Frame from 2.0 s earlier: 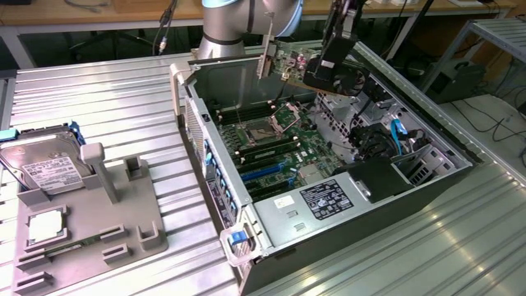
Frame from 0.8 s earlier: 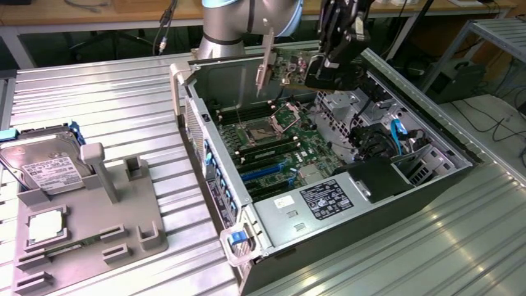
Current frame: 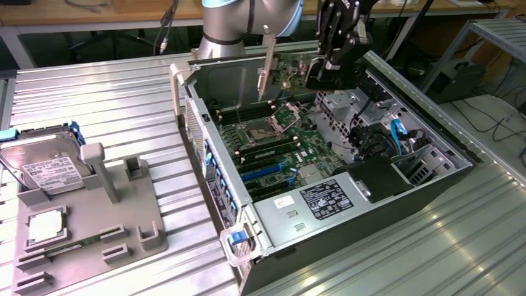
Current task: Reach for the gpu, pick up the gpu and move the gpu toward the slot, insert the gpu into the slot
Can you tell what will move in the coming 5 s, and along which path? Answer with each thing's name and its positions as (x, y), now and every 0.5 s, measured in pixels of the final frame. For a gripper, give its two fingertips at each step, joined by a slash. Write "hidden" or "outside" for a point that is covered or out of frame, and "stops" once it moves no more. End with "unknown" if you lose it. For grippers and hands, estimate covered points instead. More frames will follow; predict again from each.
graphics card: (310, 72) (309, 74) (308, 76) (308, 78) (307, 79) (307, 80) (306, 82) (305, 83) (304, 86) (304, 89) (303, 92)
gripper: (320, 70)/(324, 77) (319, 72)/(323, 79) (318, 73)/(322, 81) (318, 75)/(323, 82) (316, 76)/(321, 83) (316, 77)/(321, 84) (315, 78)/(320, 85) (315, 80)/(320, 87) (314, 83)/(319, 90) (312, 86)/(317, 93) (311, 88)/(317, 95)

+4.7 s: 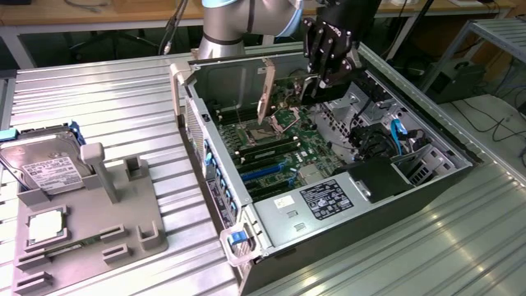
graphics card: (303, 90) (302, 93) (301, 94) (299, 95) (296, 96) (294, 98) (293, 99) (292, 99) stops
gripper: (312, 87)/(317, 94) (311, 89)/(316, 96) (310, 91)/(315, 98) (308, 91)/(313, 98) (304, 92)/(309, 99) (302, 94)/(307, 101) (302, 96)/(307, 103) (300, 96)/(305, 104) stops

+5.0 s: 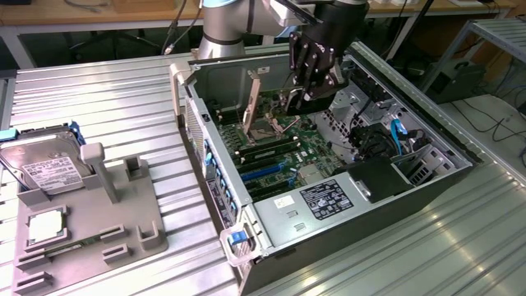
graphics card: (288, 102) (288, 102) (288, 103) (288, 104) (287, 106) (287, 108) (286, 110) (285, 113) (284, 115) stops
gripper: (297, 99)/(302, 106) (297, 99)/(302, 106) (297, 99)/(302, 106) (296, 100)/(301, 107) (295, 103)/(300, 110) (296, 104)/(300, 111) (295, 106)/(299, 113) (292, 109)/(297, 116) (291, 112)/(296, 119) stops

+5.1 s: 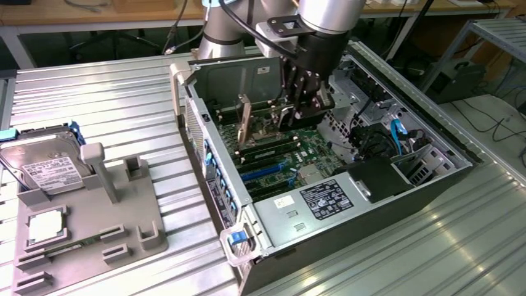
graphics card: (281, 119) (279, 122) (277, 123) (275, 125) (275, 127) (274, 129) (273, 131) (273, 133) (272, 135) stops
gripper: (290, 115)/(294, 122) (287, 118)/(291, 125) (286, 119)/(290, 127) (284, 121)/(288, 128) (284, 122)/(288, 130) (284, 125)/(288, 132) (282, 128)/(286, 135) (281, 130)/(285, 137) (281, 132)/(285, 140) stops

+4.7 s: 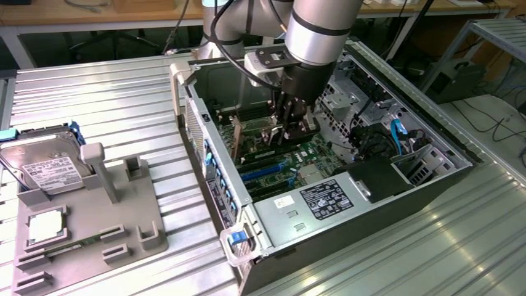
graphics card: (271, 138) (271, 140) (271, 142) (270, 143) (269, 145) (267, 147) (266, 149) (266, 152) (265, 153) (264, 156) (262, 159)
gripper: (280, 134)/(284, 141) (279, 135)/(283, 143) (279, 137)/(283, 144) (278, 138)/(282, 145) (277, 140)/(281, 147) (275, 143)/(279, 150) (274, 145)/(277, 152) (274, 147)/(278, 154) (273, 148)/(277, 156) (272, 151)/(275, 158) (271, 153)/(274, 160)

